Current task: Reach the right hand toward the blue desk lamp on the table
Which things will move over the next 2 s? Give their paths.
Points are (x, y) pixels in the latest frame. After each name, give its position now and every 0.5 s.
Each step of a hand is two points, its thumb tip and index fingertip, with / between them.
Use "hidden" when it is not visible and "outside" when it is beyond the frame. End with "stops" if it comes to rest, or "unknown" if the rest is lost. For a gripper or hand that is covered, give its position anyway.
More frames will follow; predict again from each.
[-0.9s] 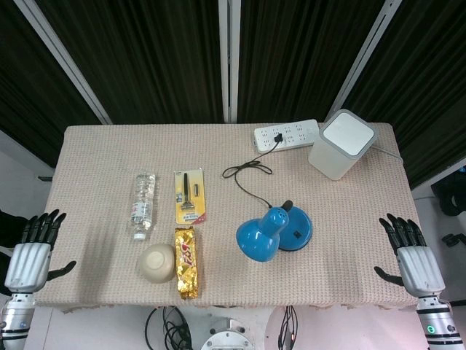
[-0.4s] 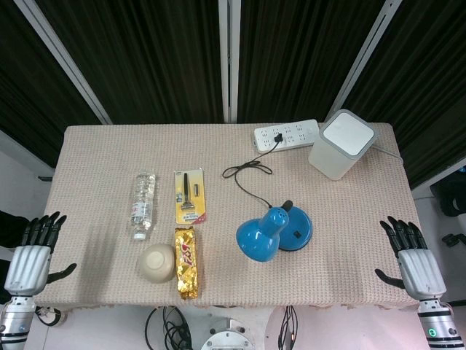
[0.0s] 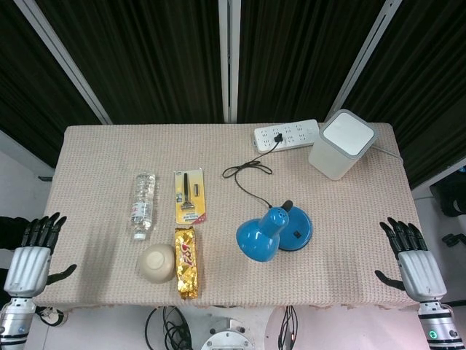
right robot hand: (376, 272)/(381, 223) (368, 273)/(369, 225) (344, 258)/(325, 230) (319, 257)/(296, 233) (313, 255)/(296, 234)

